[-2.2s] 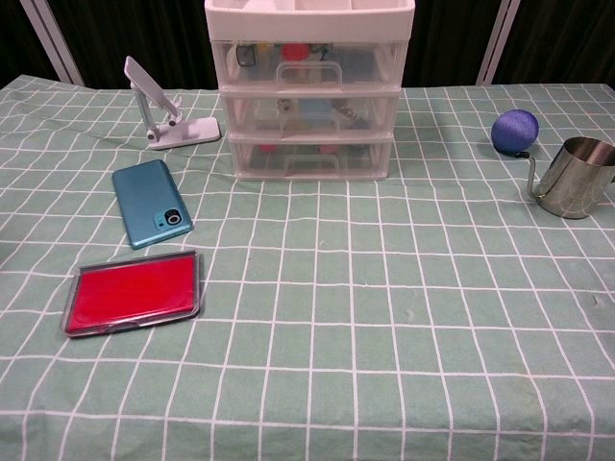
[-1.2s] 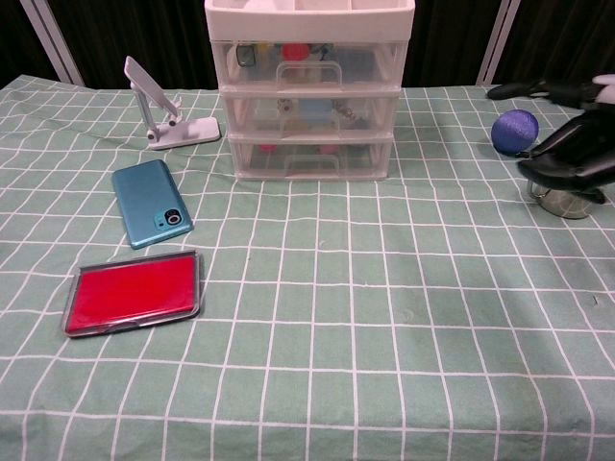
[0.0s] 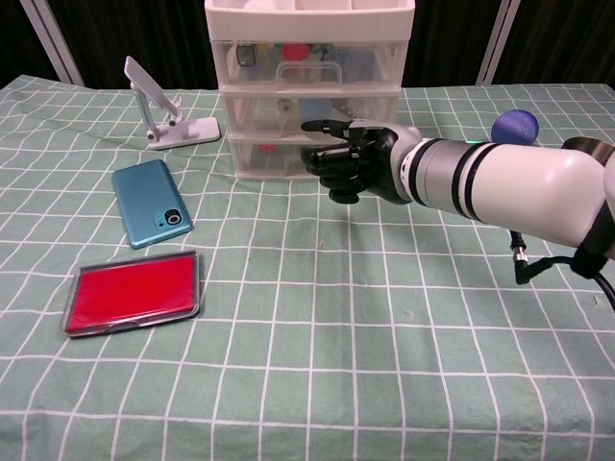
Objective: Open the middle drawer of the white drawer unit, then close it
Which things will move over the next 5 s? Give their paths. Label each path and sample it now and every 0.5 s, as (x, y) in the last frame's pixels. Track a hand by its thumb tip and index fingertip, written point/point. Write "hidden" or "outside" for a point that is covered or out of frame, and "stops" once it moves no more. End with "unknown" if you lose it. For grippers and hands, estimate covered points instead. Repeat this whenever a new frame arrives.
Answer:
clear plastic middle drawer: (310, 108) (308, 108) (306, 111) (307, 115) (307, 115) (306, 116) (306, 127) (306, 144) (308, 157) stops
green and white glue stick: hidden hidden hidden (296, 99) (296, 99) (296, 99) (296, 102) (292, 129) (291, 145) stops
light blue cube: (315, 109) (313, 109) (311, 111) (312, 115) (312, 115) (312, 116) (311, 125) (313, 141) (314, 154) (315, 158) (315, 158)
small white die: (285, 106) (283, 106) (281, 109) (282, 114) (282, 114) (281, 115) (280, 123) (280, 141) (280, 154) (280, 159) (280, 159)
blue and white tile: hidden hidden hidden (350, 104) hidden (350, 104) (349, 110) (351, 124) (353, 135) (354, 140) (355, 140)
silver beaded trinket: (346, 111) (344, 111) (342, 114) (342, 119) (342, 119) (342, 120) (342, 129) (345, 145) (347, 157) stops
black and silver robot hand: (303, 153)/(302, 126) (292, 151)/(284, 131) (293, 154)/(278, 138) (307, 164)/(290, 133) (332, 164)/(316, 103) (362, 146)/(340, 99) (361, 160)/(337, 137) (373, 175)/(344, 151) (380, 189)/(346, 165) (398, 169)/(355, 120) (408, 127)/(356, 59)

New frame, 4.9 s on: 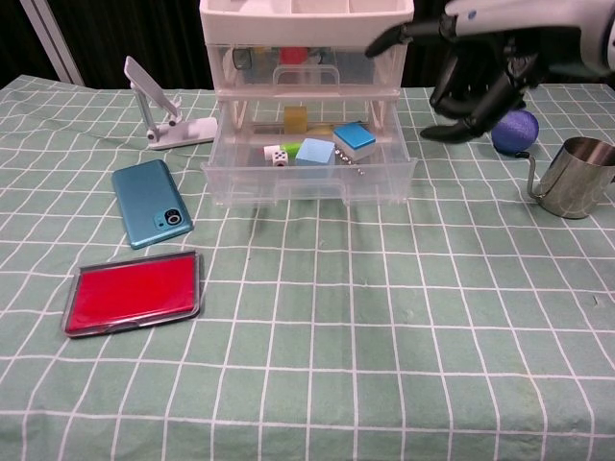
green and white glue stick: (291, 150) (291, 150) (291, 150) (291, 150) (290, 151) (290, 149) (292, 150) (291, 150) (292, 148) (291, 145) (315, 86)
light blue cube: (315, 158) (315, 158) (315, 158) (315, 158) (286, 158) (242, 157) (248, 161) (248, 162) (250, 162) stops
small white die: (280, 159) (280, 159) (280, 159) (280, 159) (280, 161) hidden (234, 147) stops
silver beaded trinket: (349, 161) (349, 161) (348, 162) (348, 162) (344, 163) (336, 161) (337, 163) stops
black and silver robot hand: (421, 134)/(367, 54) (357, 102)/(310, 80) (324, 129)/(279, 108) (346, 146)/(277, 107) (305, 155)/(233, 116) (268, 155)/(197, 109) (314, 158)/(262, 118) (314, 160)/(287, 139) (297, 152)/(285, 146) (297, 149)/(285, 142) (324, 90)/(308, 80)

